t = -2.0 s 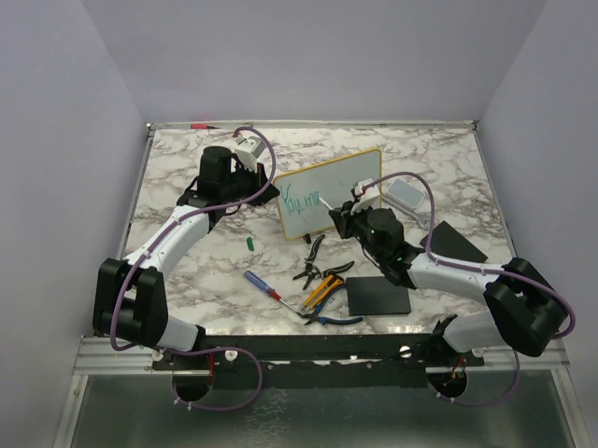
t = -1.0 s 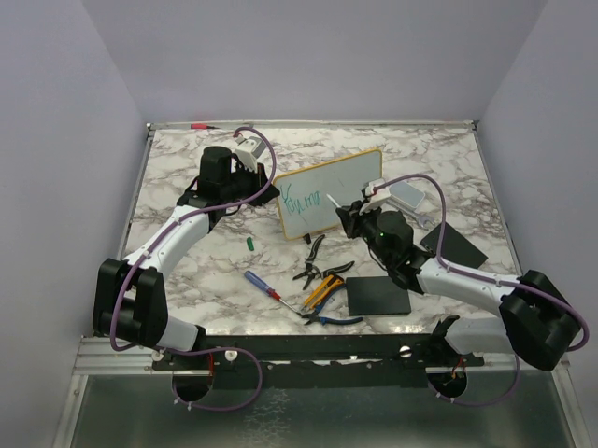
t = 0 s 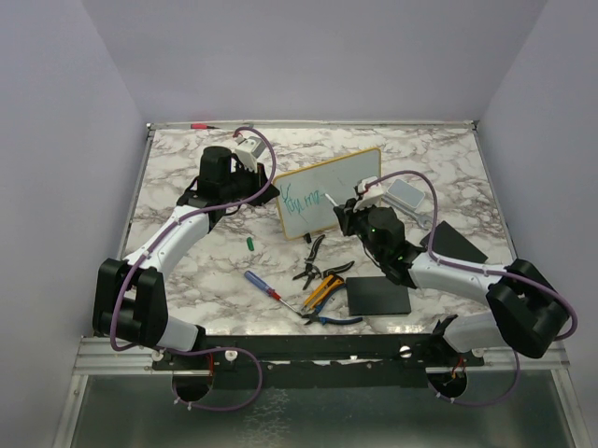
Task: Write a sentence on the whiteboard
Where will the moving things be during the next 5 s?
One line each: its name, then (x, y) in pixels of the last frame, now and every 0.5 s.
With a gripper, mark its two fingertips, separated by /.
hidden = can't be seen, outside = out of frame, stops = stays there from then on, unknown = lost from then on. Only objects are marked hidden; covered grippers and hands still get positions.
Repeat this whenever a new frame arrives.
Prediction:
white marker pen: (336, 206) (335, 203) (334, 200) (336, 208) (340, 210) (346, 202) (347, 201) (343, 205) (346, 203) (342, 195) (341, 196)
robot's right gripper: (337, 205)/(339, 205) (339, 200)/(341, 199) (334, 198)/(336, 198) (337, 211)/(339, 210) (340, 211)/(342, 210) (344, 202)/(346, 202) (343, 204)/(345, 203) (342, 206)/(343, 206) (347, 202)/(349, 202) (345, 191)/(346, 191) (341, 192)/(343, 191)

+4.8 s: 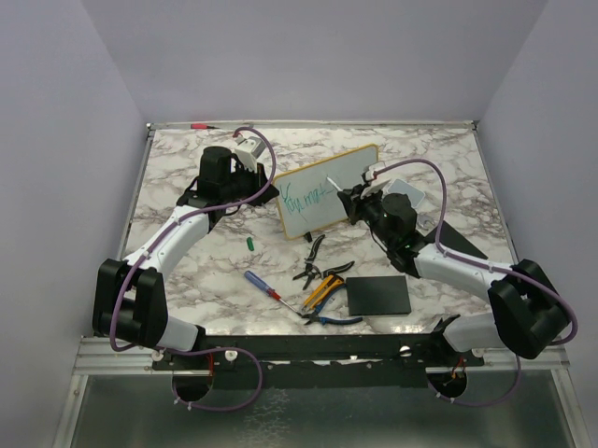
white marker pen: (340, 190) (343, 205) (346, 208) (351, 203) (349, 208) (350, 206) (351, 201) (348, 200) (348, 206) (353, 202) (352, 194)
robot's right gripper: (341, 190)/(343, 190) (344, 206)/(345, 205) (347, 209)/(348, 208) (351, 205)/(352, 204) (348, 209)/(350, 208) (349, 205)/(351, 205) (352, 200)/(354, 199) (347, 200)/(349, 199) (347, 208)/(348, 207) (354, 203)/(356, 203) (351, 190)/(353, 190)

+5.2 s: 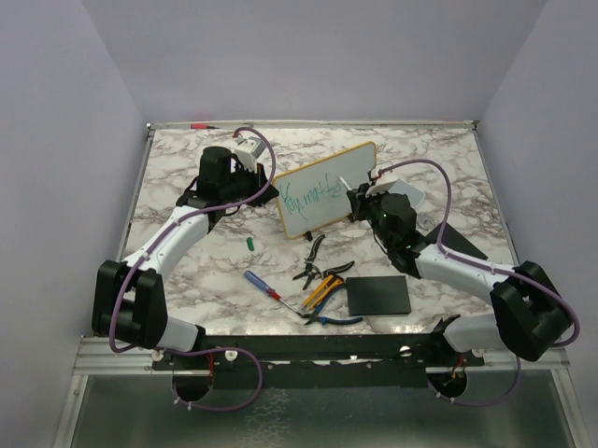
white marker pen: (350, 190) (352, 191) (352, 194) (353, 199) (353, 199) (355, 196) (356, 194) (373, 188) (369, 192) (366, 192) (363, 193)
robot's right gripper: (350, 190)/(352, 190) (352, 191)/(353, 190) (353, 196)/(355, 196) (354, 205)/(356, 204) (353, 195)/(354, 195) (356, 194)/(357, 193) (356, 193)/(358, 193) (374, 185)/(375, 185) (368, 192)/(370, 192) (365, 190)/(367, 190) (362, 192)/(363, 191)

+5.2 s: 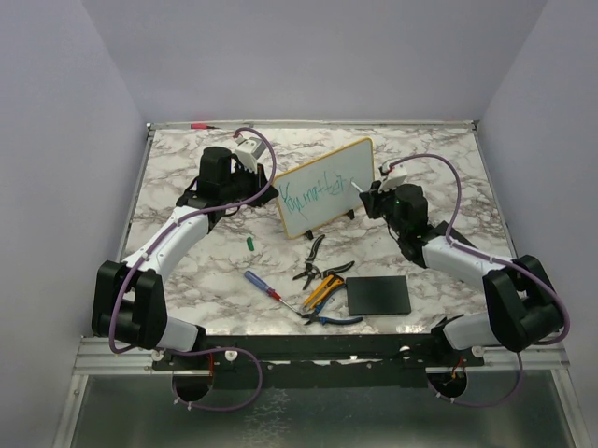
white marker pen: (363, 193) (363, 193) (364, 174) (364, 191) (364, 196) (364, 191) stops
robot's right gripper: (361, 193)/(363, 193) (363, 192)/(365, 192) (363, 175)/(365, 174) (364, 195)/(366, 195) (364, 196)/(366, 196) (364, 189)/(366, 189) (364, 187)/(366, 187) (364, 194)/(366, 193) (367, 193)/(369, 193) stops

